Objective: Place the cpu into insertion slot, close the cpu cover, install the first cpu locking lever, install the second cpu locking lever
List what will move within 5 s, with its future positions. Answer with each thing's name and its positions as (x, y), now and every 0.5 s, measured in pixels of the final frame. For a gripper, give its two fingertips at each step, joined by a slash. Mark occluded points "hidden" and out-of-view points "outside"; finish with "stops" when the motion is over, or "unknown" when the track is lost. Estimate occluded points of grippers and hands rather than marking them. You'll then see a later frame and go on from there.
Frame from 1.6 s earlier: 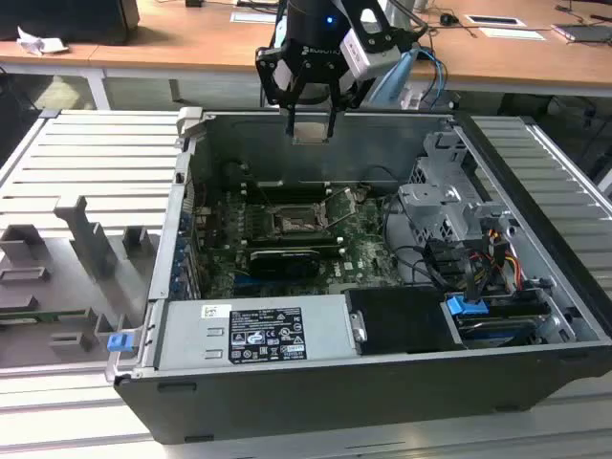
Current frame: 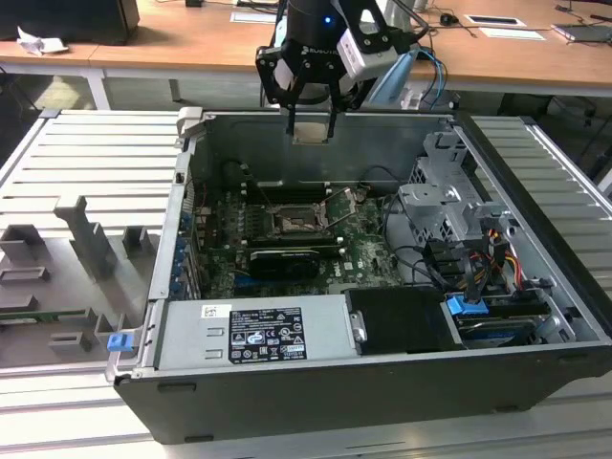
silver square CPU: (310, 133) (310, 133) (310, 134) (310, 135) (309, 137) (309, 140) (309, 142) (307, 145) (304, 148) (301, 150) (299, 152)
gripper: (326, 137)/(292, 135) (327, 138)/(294, 134) (327, 139)/(294, 134) (327, 139)/(294, 134) (327, 140)/(294, 135) (327, 144)/(295, 138) (327, 149)/(295, 141) (325, 152)/(294, 144) (322, 154)/(291, 147) (319, 157)/(288, 149) (317, 159)/(287, 151)

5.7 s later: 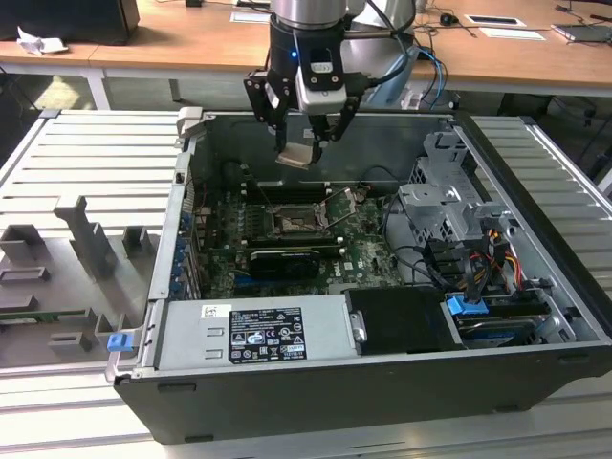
silver square CPU: (295, 156) (295, 159) (294, 162) (294, 165) (294, 167) (294, 169) (294, 172) (294, 175) stops
gripper: (313, 162)/(283, 153) (312, 166)/(283, 156) (312, 170)/(283, 160) (312, 173)/(284, 162) (312, 175)/(285, 163) (311, 177)/(286, 164) (311, 180)/(287, 167) (311, 185)/(289, 170) (310, 188)/(290, 171) stops

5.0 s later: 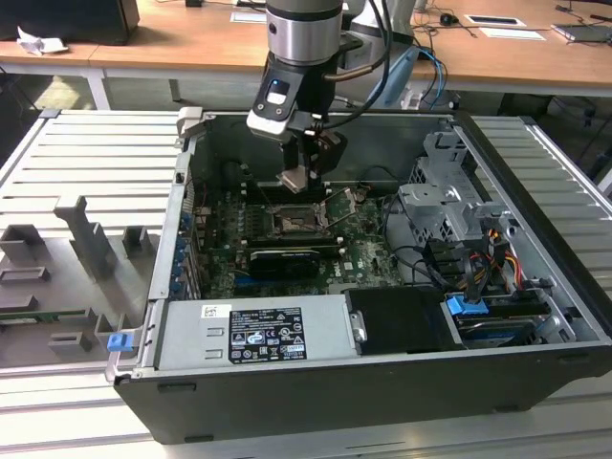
silver square CPU: (295, 179) (295, 180) (295, 181) (295, 184) (295, 186) (295, 188) (295, 193) (295, 197) (295, 201) (295, 204) (295, 206)
gripper: (310, 190)/(292, 173) (310, 192)/(293, 174) (310, 193)/(294, 175) (309, 195)/(296, 176) (307, 199)/(298, 179) (305, 202)/(300, 182) (304, 206)/(301, 186) (303, 212)/(300, 191) (303, 215)/(300, 195) (302, 218)/(299, 198) (301, 221)/(298, 201)

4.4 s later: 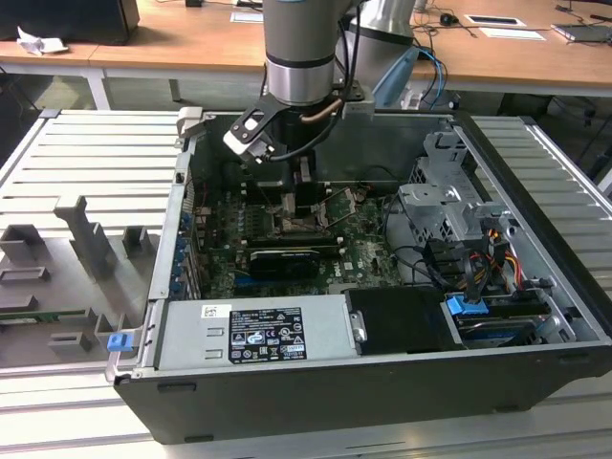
silver square CPU: (295, 204) (295, 206) (295, 208) (295, 209) (295, 210) (295, 212) stops
gripper: (302, 217)/(299, 197) (301, 221)/(298, 201) (301, 222)/(298, 202) (301, 222)/(298, 203) (300, 223)/(297, 203) (300, 225)/(297, 205) (299, 227)/(297, 208) stops

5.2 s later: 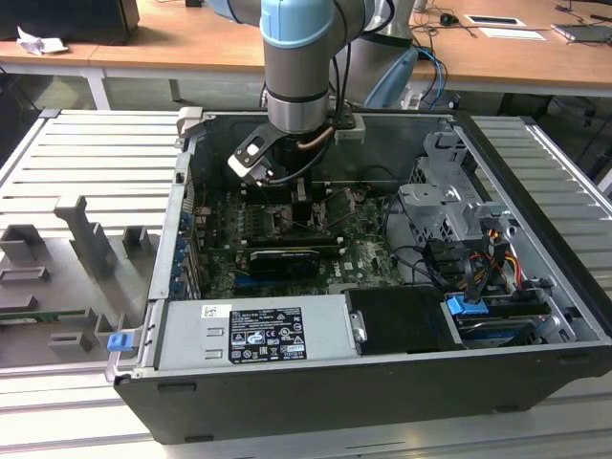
gripper: (299, 231)/(297, 212) (299, 231)/(297, 212) (299, 232)/(297, 213) (299, 232)/(297, 213) (299, 232)/(297, 213) (299, 233)/(297, 211) (299, 231)/(297, 209) (299, 225)/(297, 209) (299, 217)/(298, 215) stops

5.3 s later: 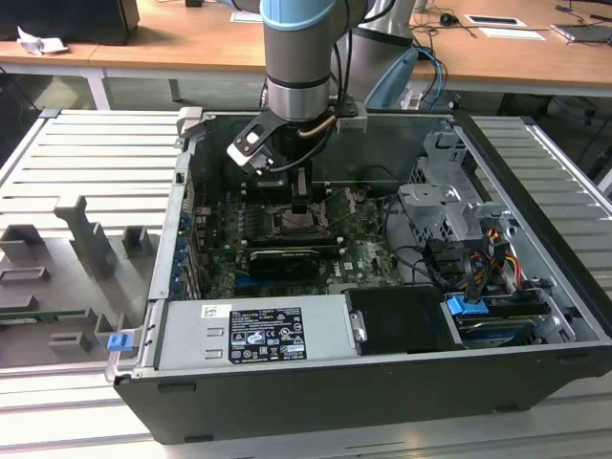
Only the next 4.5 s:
gripper: (299, 215)/(299, 214) (299, 214)/(299, 214) (302, 214)/(302, 214) (304, 214)/(304, 214) (304, 213)/(304, 213) (305, 207)/(305, 207) (305, 204)/(305, 204) (305, 202)/(305, 202) stops

